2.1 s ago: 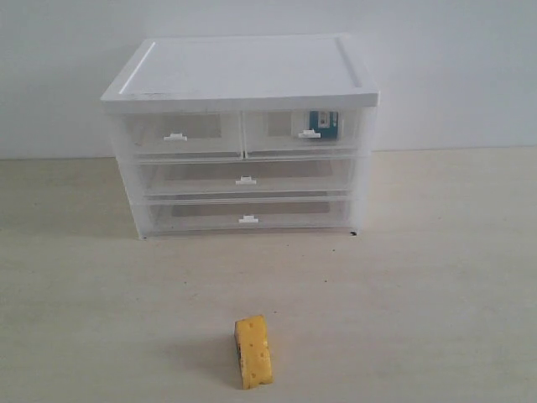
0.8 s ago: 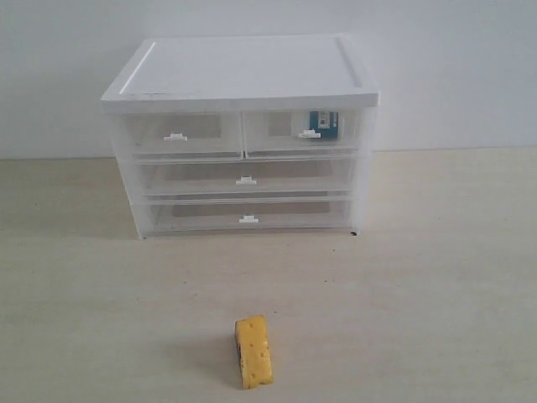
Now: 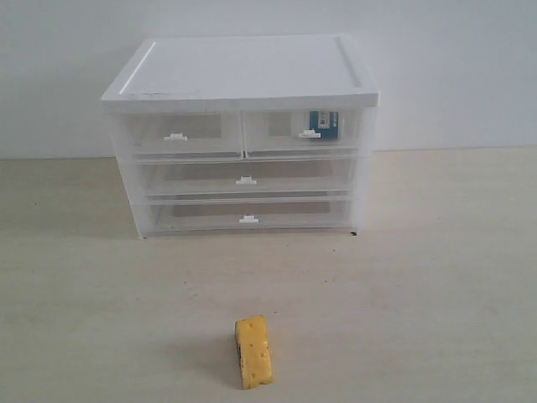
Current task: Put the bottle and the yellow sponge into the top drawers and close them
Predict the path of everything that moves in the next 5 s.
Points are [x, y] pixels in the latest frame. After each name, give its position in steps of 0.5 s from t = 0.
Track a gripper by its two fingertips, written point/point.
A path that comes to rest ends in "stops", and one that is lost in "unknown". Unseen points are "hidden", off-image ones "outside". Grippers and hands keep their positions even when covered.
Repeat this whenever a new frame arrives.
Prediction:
robot's left gripper: outside outside outside outside outside outside outside [74, 139]/[77, 140] [118, 163]/[151, 168] [134, 145]/[213, 153] [140, 150]/[206, 151]

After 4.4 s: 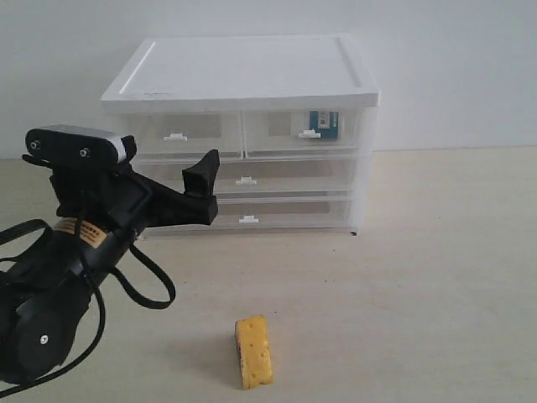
small clear plastic drawer: [182, 128] [182, 128] [182, 128] [182, 128] [182, 128] [182, 128] [182, 128] [179, 132] [171, 144] [166, 156] [164, 163]
robot's left gripper: [137, 143]/[216, 155] [135, 154]/[208, 156] [137, 143]/[197, 143] [133, 124]/[193, 126] [139, 134]/[196, 136] [145, 137]/[199, 139] [156, 135]/[192, 136] [160, 138]/[185, 139] [152, 158]/[178, 158] [147, 179]/[176, 180] [149, 182]/[182, 185]

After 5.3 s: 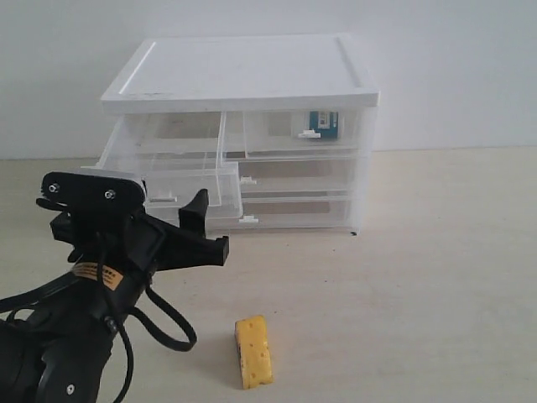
yellow sponge wedge: [253, 352] [253, 352] [253, 352] [253, 352] [253, 352] [253, 352] [253, 352] [253, 352] [253, 352] [265, 338] [270, 322]
robot's left gripper: [148, 186]/[206, 193] [142, 224]/[207, 235] [230, 277]/[279, 309] [199, 362]/outside [251, 347]/[324, 401] [222, 315]/[293, 343] [235, 310]/[305, 326] [228, 327]/[295, 346] [241, 322]/[272, 332] [281, 299]/[312, 318] [294, 276]/[320, 312]

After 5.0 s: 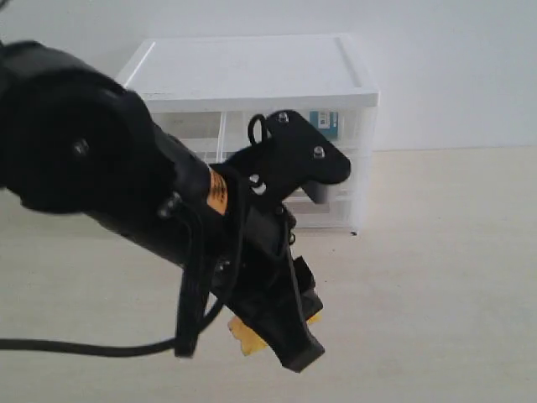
yellow sponge wedge: [270, 322] [212, 222] [160, 135] [160, 132] [172, 146] [175, 148] [177, 147] [180, 152] stops
robot's left gripper: [294, 276]/[320, 312] [243, 162]/[261, 195] [171, 101]/[176, 136] [167, 90]/[167, 120] [188, 129]/[186, 156] [189, 123]/[187, 151] [187, 124]/[187, 150] [187, 111]/[186, 155] [167, 82]/[170, 93] [138, 163]/[138, 169] [142, 194]/[143, 200]

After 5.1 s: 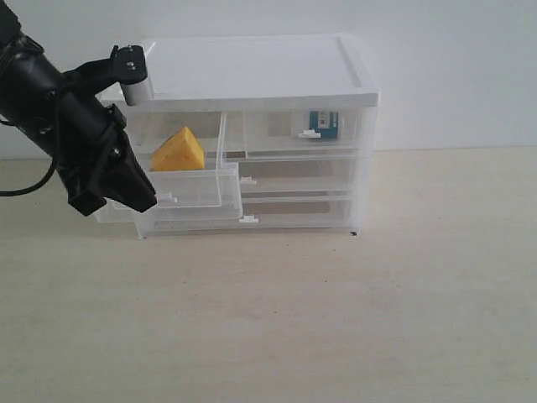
yellow sponge wedge: [180, 152] [185, 131] [187, 120] [188, 115] stops
small clear plastic drawer: [165, 167] [173, 146] [179, 133] [182, 128] stops
robot's left gripper: [145, 198]/[146, 204] [154, 152]/[156, 158] [159, 120]/[163, 125] [160, 125]/[164, 130] [126, 138]/[131, 142] [9, 171]/[18, 174] outside outside outside outside outside

